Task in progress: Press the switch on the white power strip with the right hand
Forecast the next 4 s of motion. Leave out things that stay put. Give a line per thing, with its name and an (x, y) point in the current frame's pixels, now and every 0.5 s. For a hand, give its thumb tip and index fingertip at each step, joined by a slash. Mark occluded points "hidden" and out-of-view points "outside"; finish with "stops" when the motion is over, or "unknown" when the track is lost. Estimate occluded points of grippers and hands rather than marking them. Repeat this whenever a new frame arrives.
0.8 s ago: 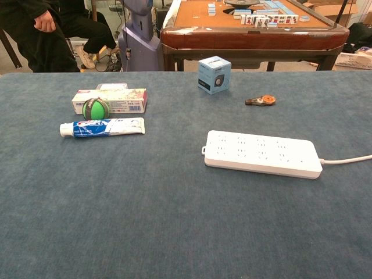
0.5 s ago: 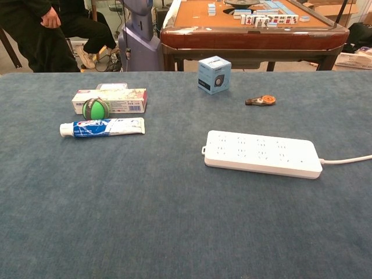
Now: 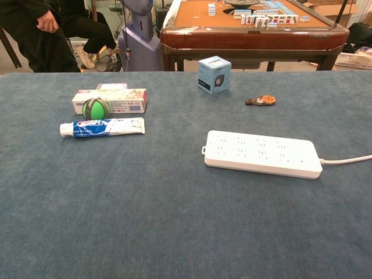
white five-fingered robot hand: outside (371, 103)/(346, 119) (351, 112)/(330, 130) (331, 122)/(313, 141) (321, 130)/(306, 148) (314, 133)/(300, 151) (312, 135)/(300, 153) (312, 134)/(299, 153) (348, 106)/(334, 120)

